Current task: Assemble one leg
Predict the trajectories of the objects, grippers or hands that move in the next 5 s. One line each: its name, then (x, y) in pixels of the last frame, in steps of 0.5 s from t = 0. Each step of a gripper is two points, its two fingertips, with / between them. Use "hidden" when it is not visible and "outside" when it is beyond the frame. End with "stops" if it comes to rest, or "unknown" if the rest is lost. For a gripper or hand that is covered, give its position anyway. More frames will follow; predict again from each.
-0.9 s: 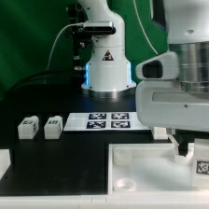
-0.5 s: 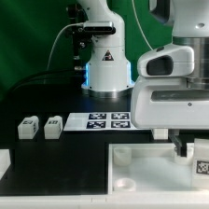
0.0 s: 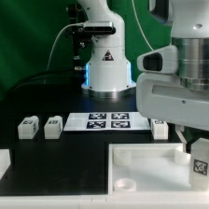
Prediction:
white table leg with tag: (202, 164) (204, 165) (204, 165) (204, 165) (204, 165) (203, 165) (200, 165) (197, 165) (192, 165) (194, 163) (194, 163)
white square tabletop: (160, 169) (160, 168) (160, 169) (160, 169) (160, 169) (160, 169) (158, 166) (157, 163) (154, 168) stops
gripper: (195, 154)/outside (202, 152)/(207, 163) (202, 152)/outside (191, 152)/outside (184, 156)/outside (194, 157)/outside (197, 154)/(207, 163) (201, 152)/(198, 162) (197, 150)/(191, 164) outside outside

